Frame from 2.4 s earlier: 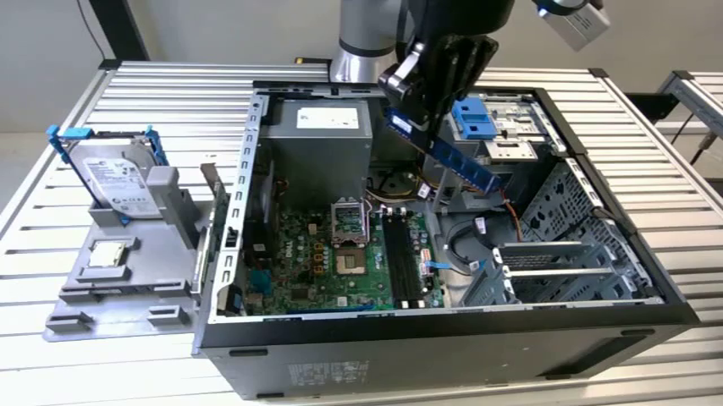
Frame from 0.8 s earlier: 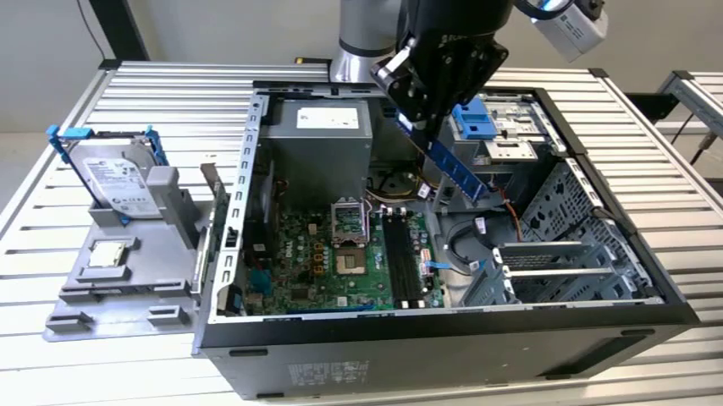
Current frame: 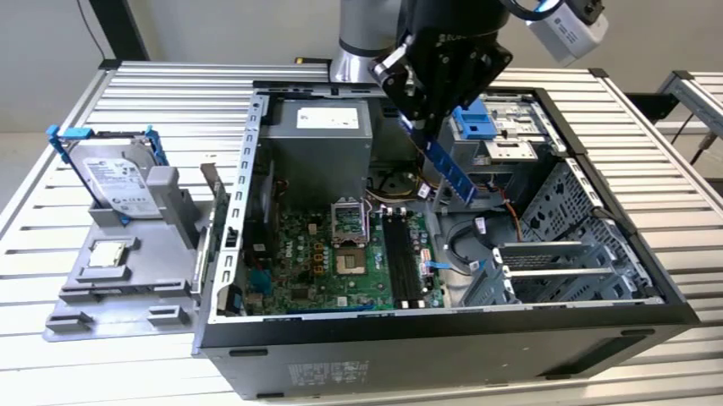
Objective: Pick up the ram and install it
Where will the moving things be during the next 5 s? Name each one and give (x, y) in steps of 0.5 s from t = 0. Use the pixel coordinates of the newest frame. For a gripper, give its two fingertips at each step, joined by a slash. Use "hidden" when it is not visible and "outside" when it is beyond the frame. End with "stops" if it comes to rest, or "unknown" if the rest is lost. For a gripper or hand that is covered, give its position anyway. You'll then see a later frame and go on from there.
blue RAM stick: (437, 157) (436, 157) (435, 158) (433, 158) (432, 158) (431, 158) (430, 159) (429, 159) (441, 160) (452, 161) (461, 161)
black two-finger gripper: (424, 139)/(430, 136) (424, 139)/(430, 137) (424, 140)/(431, 138) (424, 140)/(431, 138) (424, 140)/(432, 138) (424, 140)/(432, 139) (424, 141)/(432, 139) (424, 141)/(432, 140) (435, 142)/(442, 141) (445, 143)/(453, 141) (454, 143)/(462, 142)

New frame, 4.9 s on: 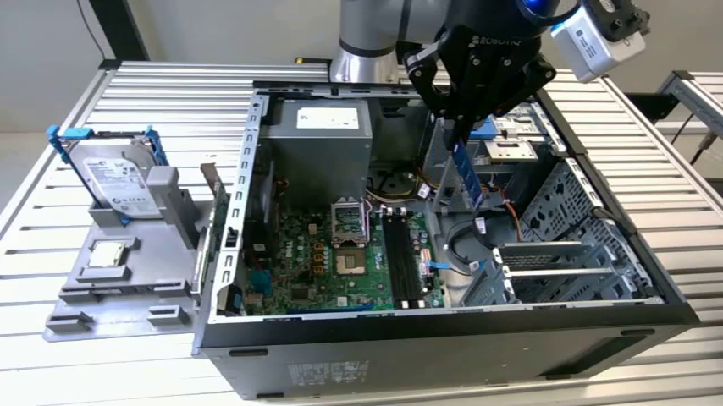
blue RAM stick: (461, 161) (461, 162) (460, 165) (459, 170) (458, 173) (457, 175) (456, 178) (454, 182) (452, 185) (450, 189) (448, 194)
black two-finger gripper: (454, 143)/(462, 142) (454, 144)/(462, 143) (453, 147)/(461, 146) (452, 152)/(460, 151) (451, 155)/(459, 154) (450, 157)/(458, 156) (449, 161)/(457, 159) (448, 164)/(455, 163) (446, 168)/(454, 167) (444, 173)/(452, 171) (443, 178)/(451, 177)

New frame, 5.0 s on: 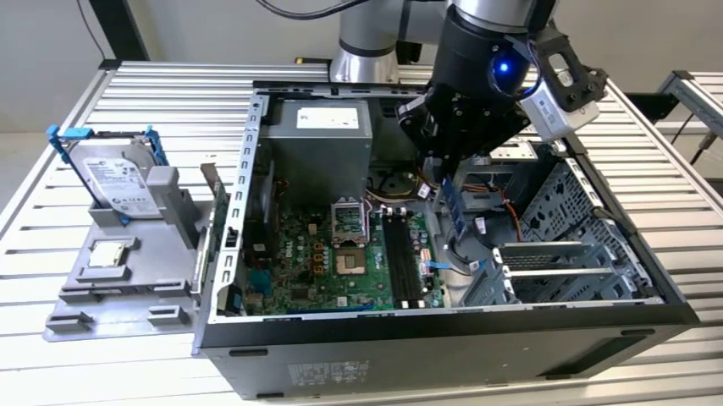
blue RAM stick: (448, 194) (446, 201) (445, 206) (443, 211) (442, 214) (441, 218) (439, 223) (438, 226) (437, 228) stops
black two-finger gripper: (443, 178)/(451, 177) (440, 185)/(448, 184) (438, 190)/(446, 189) (436, 195)/(444, 194) (435, 198)/(443, 197) (435, 202)/(443, 201) (433, 207)/(441, 206) (432, 210)/(440, 209) (432, 212)/(440, 211) stops

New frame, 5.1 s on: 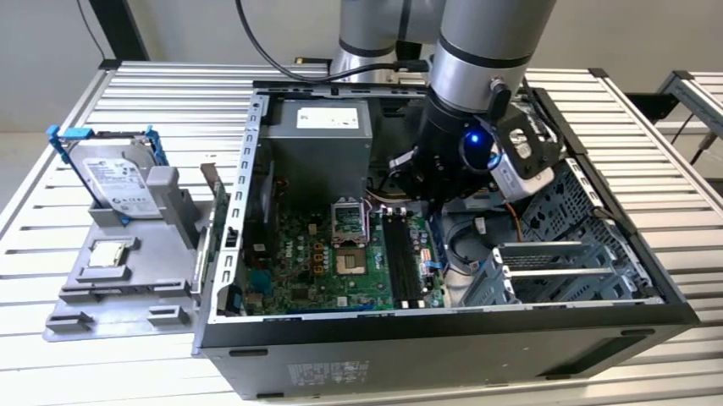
blue RAM stick: (435, 233) (434, 235) (433, 237) (431, 241) (430, 243) (429, 245) (425, 246) (421, 248) stops
black two-finger gripper: (429, 218)/(437, 217) (429, 220)/(437, 218) (428, 222)/(436, 221) (426, 226)/(434, 225) (425, 228)/(433, 227) (423, 230)/(431, 229) (419, 232)/(427, 231) (416, 233)/(424, 232) stops

